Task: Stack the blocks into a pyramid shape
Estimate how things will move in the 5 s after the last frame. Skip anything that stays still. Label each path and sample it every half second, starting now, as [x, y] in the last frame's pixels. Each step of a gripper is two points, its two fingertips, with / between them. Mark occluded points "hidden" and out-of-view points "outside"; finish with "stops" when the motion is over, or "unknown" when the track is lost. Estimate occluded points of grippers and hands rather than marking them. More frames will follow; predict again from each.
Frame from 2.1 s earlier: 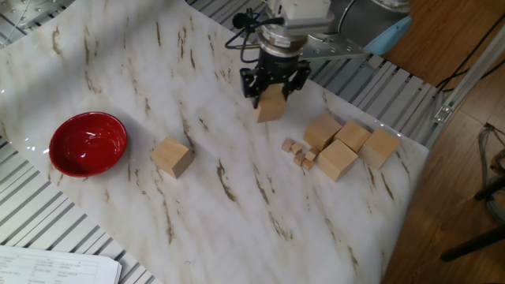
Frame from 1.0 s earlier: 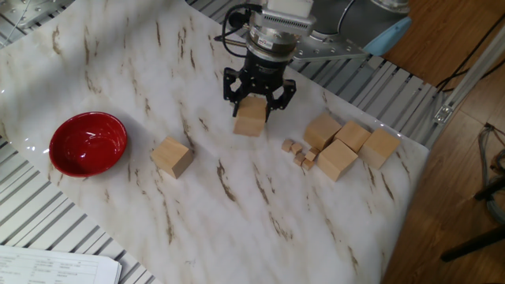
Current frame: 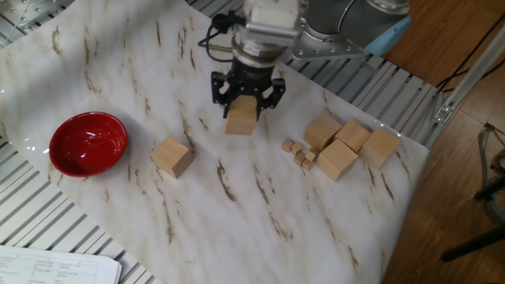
large wooden cube: [241, 115] [234, 122] [230, 125] [226, 130] [224, 133] [218, 129] [214, 130] [201, 139] [195, 147] [190, 156] [193, 169]
gripper: [241, 117]/[241, 117] [233, 125]/[232, 125] [230, 128]/[229, 128] [226, 134]/[226, 134] [226, 136]/[226, 136] [219, 128]/[219, 128] [215, 131]/[215, 131] [203, 140]/[202, 140] [192, 148]/[191, 148] [190, 157]/[189, 157] [194, 171]/[192, 171]

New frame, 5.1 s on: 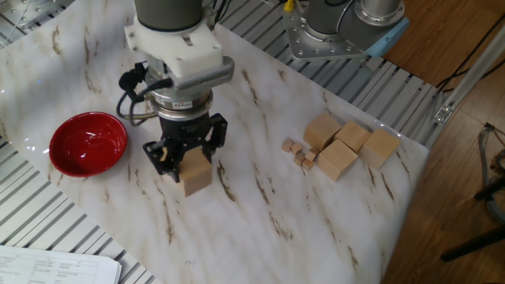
large wooden cube: [193, 172] [189, 165] [185, 164] [183, 163] [186, 161] [189, 160] [192, 159] [195, 159] [197, 158] stops
gripper: [194, 171]/[192, 172] [192, 166]/[191, 166] [185, 164]/[185, 164] [185, 163]/[185, 163] [189, 159]/[189, 160] [191, 160]/[191, 160] [194, 158]/[194, 158] [198, 159]/[197, 160] [200, 159]/[199, 159] stops

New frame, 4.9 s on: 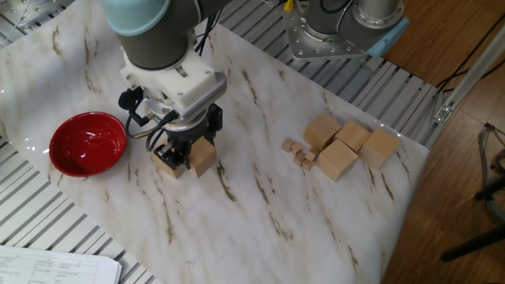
large wooden cube: [199, 156] [197, 161] [195, 163] [193, 165] [192, 164] [192, 166] stops
gripper: [202, 156]/[201, 156] [200, 162]/[199, 162] [197, 164]/[197, 165] [197, 165]/[196, 166] [195, 166]/[194, 166] [194, 166]/[194, 167] [195, 170]/[195, 170] [193, 172]/[193, 172] [193, 173]/[193, 173] [196, 170]/[196, 171] [198, 171]/[197, 171]

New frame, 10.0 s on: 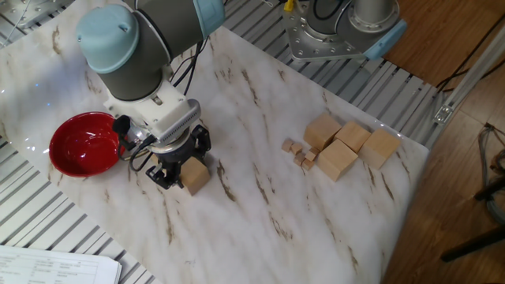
gripper: [195, 176]/[194, 177] [196, 175]/[189, 182] [199, 173]/[188, 184] [200, 169]/[187, 182] [202, 165]/[185, 183] [205, 161]/[184, 184] [205, 159]/[180, 187] [203, 158]/[177, 187] [205, 157]/[178, 187] [209, 157]/[182, 187] [219, 162]/[191, 192]

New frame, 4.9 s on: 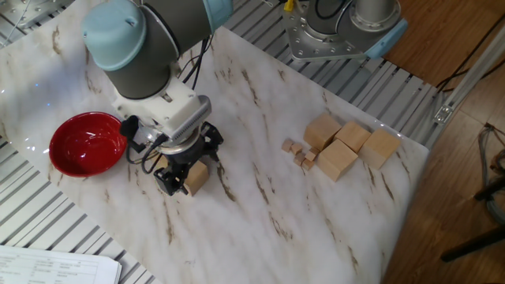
gripper: [216, 160]/[187, 190] [218, 173]/[201, 190] [216, 177]/[200, 191] [214, 175]/[198, 190] [214, 173]/[197, 188] [225, 174]/[206, 189] [240, 168]/[219, 181] [245, 150]/[224, 161] [248, 146]/[226, 156] [241, 151]/[219, 161] [231, 148]/[210, 159]

